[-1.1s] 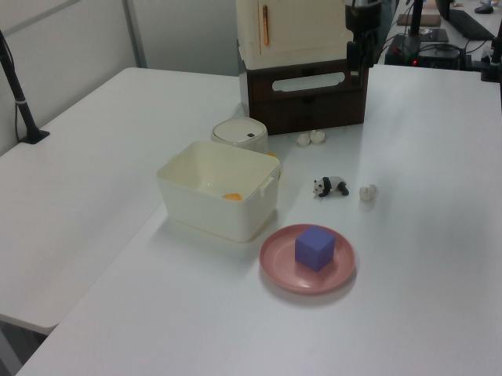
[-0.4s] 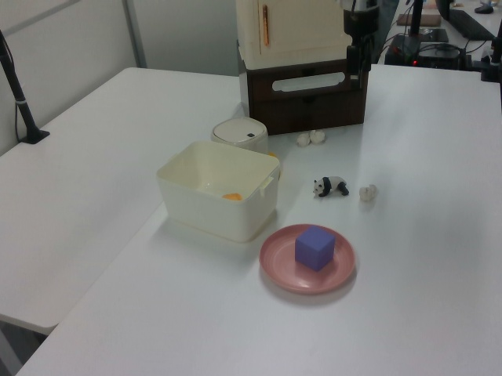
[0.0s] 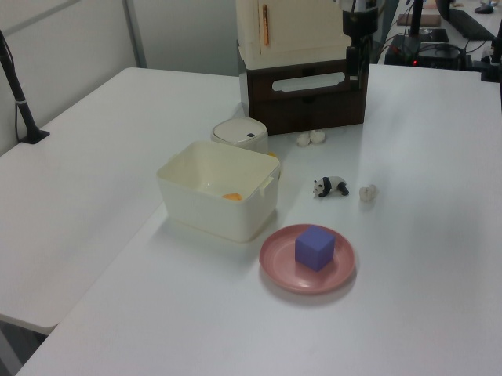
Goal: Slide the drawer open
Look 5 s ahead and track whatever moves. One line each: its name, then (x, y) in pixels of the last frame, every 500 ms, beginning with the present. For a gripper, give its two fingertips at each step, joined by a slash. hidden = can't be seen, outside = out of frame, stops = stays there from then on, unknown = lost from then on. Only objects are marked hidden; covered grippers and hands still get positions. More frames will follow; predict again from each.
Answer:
brown drawer with white handle: (308, 81) (308, 81) (308, 81) (308, 81) (308, 81) (308, 81) (308, 81) (309, 82) (309, 83) (310, 86) (309, 92)
gripper: (364, 70)/(356, 86) (345, 65)/(345, 82) (323, 75)/(322, 96) (318, 83)/(316, 104) (317, 87)/(315, 101) (319, 76)/(317, 94) (323, 66)/(320, 86) (328, 80)/(327, 99) (330, 87)/(330, 90) (331, 89)/(332, 92) (328, 107)/(328, 110)

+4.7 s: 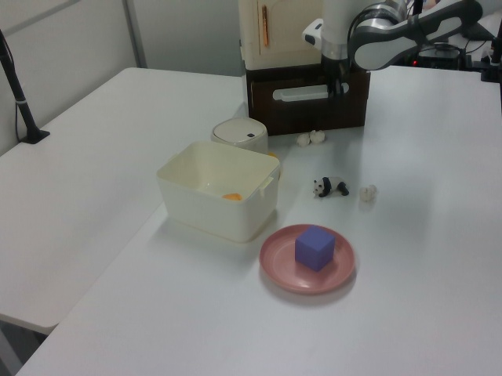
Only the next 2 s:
brown drawer with white handle: (310, 89) (309, 94) (308, 99) stops
gripper: (331, 97)/(332, 100) (327, 113)/(328, 116) (327, 112)/(324, 128) (331, 85)/(321, 108) (351, 83)/(337, 103)

